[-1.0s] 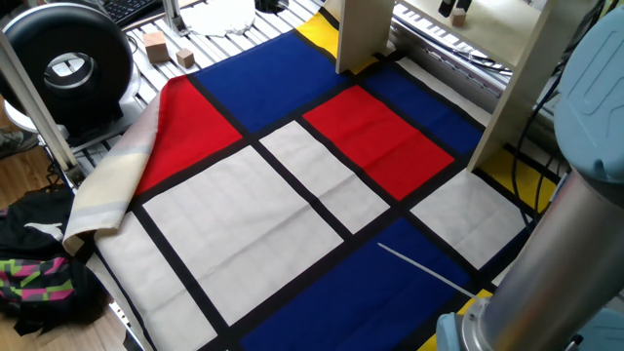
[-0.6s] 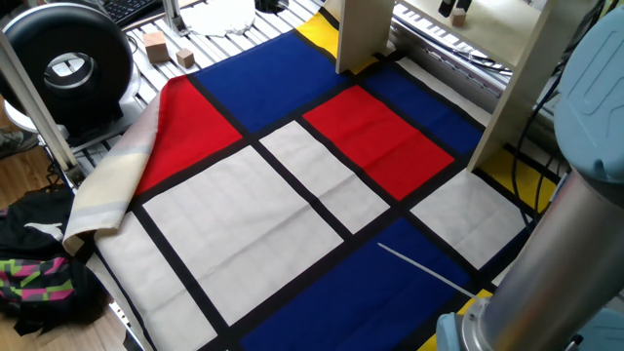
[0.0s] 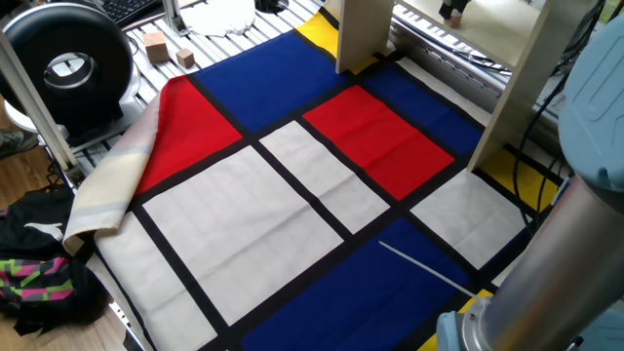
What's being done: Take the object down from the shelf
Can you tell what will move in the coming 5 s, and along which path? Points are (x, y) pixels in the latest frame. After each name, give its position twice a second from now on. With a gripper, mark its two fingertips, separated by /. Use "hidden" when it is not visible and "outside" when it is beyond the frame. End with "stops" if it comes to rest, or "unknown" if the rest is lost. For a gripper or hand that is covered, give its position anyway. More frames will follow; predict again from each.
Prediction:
small wooden block: (453, 19) (448, 10) (448, 10) (448, 10) (448, 10) (402, 16) (368, 19) (379, 11) (390, 16) stops
robot gripper: (446, 18)/(458, 13) (441, 9)/(453, 5) (441, 9)/(453, 5) (441, 9)/(453, 5) (441, 9)/(453, 5) (394, 17)/(407, 12) (359, 22)/(373, 16) (371, 13)/(384, 7) (381, 18)/(395, 12) stops

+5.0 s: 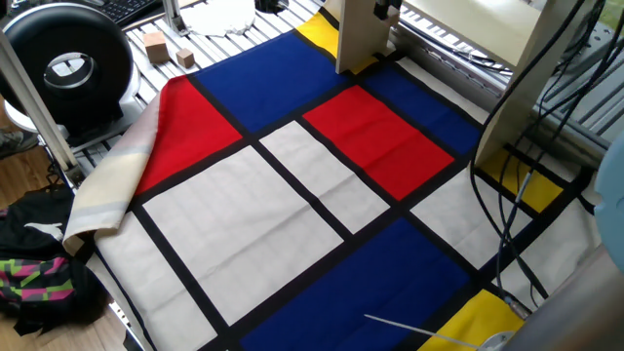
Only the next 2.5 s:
small wooden block: (390, 16) (311, 89) (308, 96) (309, 100) (315, 102) (316, 102)
robot gripper: (381, 18)/(395, 12) (304, 91)/(317, 85) (301, 98)/(314, 92) (302, 101)/(315, 95) (308, 103)/(321, 97) (309, 103)/(323, 98)

